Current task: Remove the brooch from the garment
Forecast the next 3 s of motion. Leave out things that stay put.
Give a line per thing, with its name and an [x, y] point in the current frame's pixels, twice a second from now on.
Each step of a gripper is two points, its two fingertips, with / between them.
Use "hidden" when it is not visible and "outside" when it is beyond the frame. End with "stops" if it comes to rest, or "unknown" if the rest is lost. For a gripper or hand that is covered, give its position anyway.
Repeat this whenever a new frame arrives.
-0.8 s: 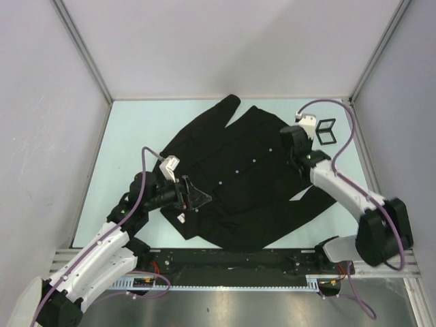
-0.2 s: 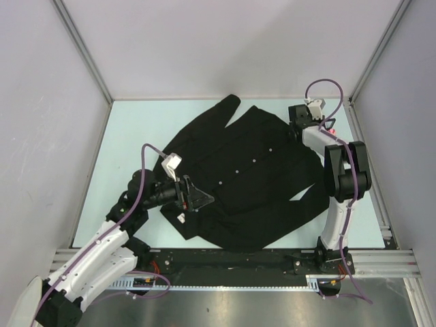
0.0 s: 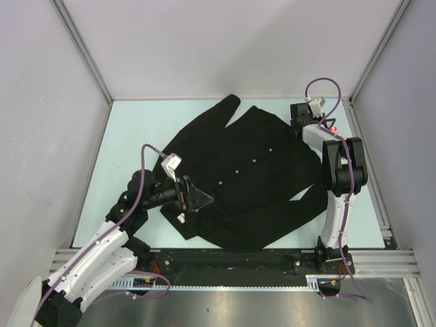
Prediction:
robot's left gripper: [202, 192]/[213, 198] [202, 194]/[213, 199] [202, 194]/[213, 199] [202, 194]/[213, 199] [202, 194]/[213, 199] [201, 193]/[213, 199] [193, 182]/[207, 186]
robot's right gripper: [331, 136]/[331, 136] [331, 134]/[331, 134] [330, 135]/[330, 135] [328, 134]/[330, 134] [324, 133]/[331, 132] [315, 135]/[326, 133] [255, 149]/[281, 144]

